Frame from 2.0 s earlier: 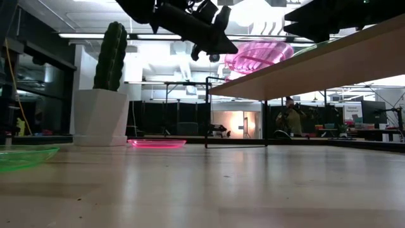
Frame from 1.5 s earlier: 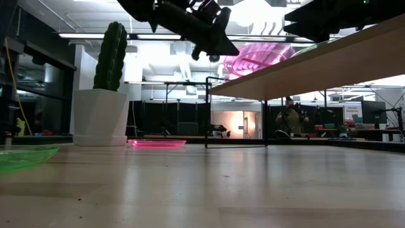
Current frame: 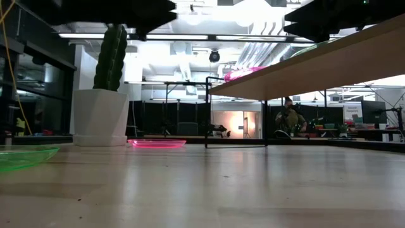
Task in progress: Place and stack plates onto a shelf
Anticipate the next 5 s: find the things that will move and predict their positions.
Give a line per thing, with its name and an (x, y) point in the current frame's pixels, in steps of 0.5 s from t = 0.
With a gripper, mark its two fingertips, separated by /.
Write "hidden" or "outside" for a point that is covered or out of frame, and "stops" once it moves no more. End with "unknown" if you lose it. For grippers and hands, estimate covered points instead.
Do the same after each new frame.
green translucent plate: (11, 158) (11, 158) (11, 158) (11, 158) (11, 158) (11, 158) (22, 161) (82, 9) (189, 2) (275, 22) (317, 28)
robot's left gripper: (178, 16)/(177, 8) (163, 10)/(160, 1) (130, 61)/(120, 48) (71, 119)/(46, 108) (74, 143)/(49, 139) (61, 164)/(35, 162) (58, 150)/(57, 150) (130, 24)/(130, 24) (203, 2)/(203, 2) (265, 25)/(265, 25) (284, 37)/(284, 37)
robot's right gripper: (285, 25)/(284, 34) (285, 23)/(284, 33) (285, 28)/(284, 37) (280, 38)/(280, 47) (276, 49)/(276, 57) (276, 50)/(277, 58) (277, 51)/(277, 59) (278, 57)/(278, 64) (274, 12)/(275, 22) outside outside

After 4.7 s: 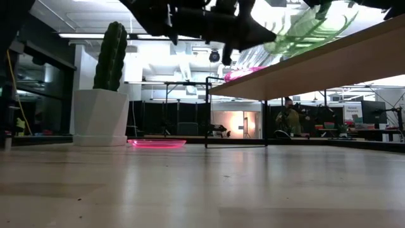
green translucent plate: (310, 30) (321, 27) (332, 23) (333, 29) (335, 35) (335, 41) (330, 47) stops
robot's left gripper: (276, 36)/(276, 36) (287, 33)/(287, 33) (295, 18)/(295, 18) (306, 21)/(306, 21) (304, 35)/(304, 35) (302, 37)/(305, 34) (261, 23)/(264, 17) (189, 22)/(188, 15) (176, 31)/(175, 24) (174, 103)/(176, 107) (176, 135)/(179, 138)
robot's right gripper: outside outside outside outside outside/(288, 0) outside/(289, 2) outside/(287, 6) (280, 12)/(283, 20) (280, 12)/(283, 20) (279, 18)/(282, 25) (278, 24)/(281, 30)

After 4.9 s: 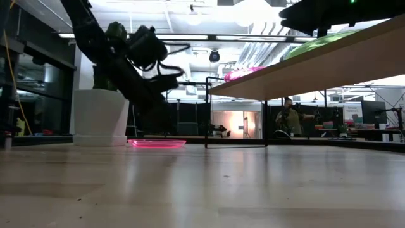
pink translucent plate: (157, 143) (156, 143) (159, 141) (152, 96) (190, 32) (238, 46) (257, 63) (256, 67) (255, 71) (254, 75) (254, 75)
robot's left gripper: (175, 131)/(178, 134) (170, 143)/(173, 147) (172, 141)/(172, 141) (160, 88)/(160, 88) (184, 7)/(184, 7) (241, 42)/(241, 42) (261, 57)/(261, 57) (260, 57)/(260, 59) (242, 40)/(242, 44) (198, 0)/outside (181, 1)/outside
robot's right gripper: (279, 21)/(281, 28) (278, 25)/(281, 32) (278, 25)/(281, 32) (278, 25)/(281, 32) (279, 21)/(281, 28) (283, 4)/(286, 13) (283, 5)/(286, 14) (283, 6)/(286, 14) stops

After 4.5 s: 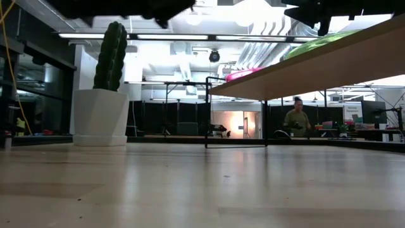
robot's left gripper: (198, 0)/outside (181, 1)/outside (181, 2)/outside (181, 2)/outside (181, 2)/outside (181, 2)/outside (181, 2)/outside (181, 1)/outside (181, 1)/outside (181, 2)/outside outside
robot's right gripper: (282, 7)/(284, 17) (282, 7)/(284, 17) (282, 7)/(284, 17) (282, 7)/(284, 17) (281, 11)/(283, 20) (281, 10)/(283, 20) (280, 9)/(282, 20) outside outside outside outside

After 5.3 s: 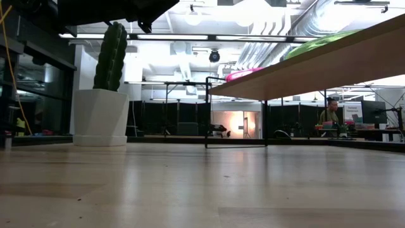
pink translucent plate: hidden hidden hidden hidden hidden hidden hidden hidden hidden (364, 193) (275, 177)
robot's right gripper: outside outside outside outside outside outside outside outside outside outside (293, 214)/(293, 214)

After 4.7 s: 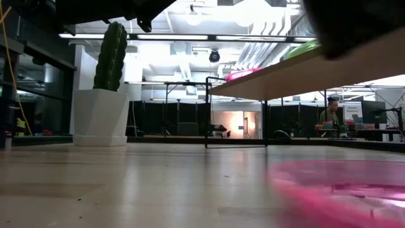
pink translucent plate: (364, 193) (197, 163) (186, 161) (158, 159) (126, 156) (96, 153) stops
robot's left gripper: outside outside outside outside outside outside outside (144, 4)/outside outside (141, 31)/(139, 23) (137, 95)/(138, 89)
robot's right gripper: outside (217, 179)/(217, 179) (176, 160)/(176, 160) (191, 179)/(191, 179) (107, 176)/(107, 176) (126, 109)/(126, 109) (250, 11)/(250, 11) outside outside (291, 1)/(291, 1) (289, 5)/(289, 5)

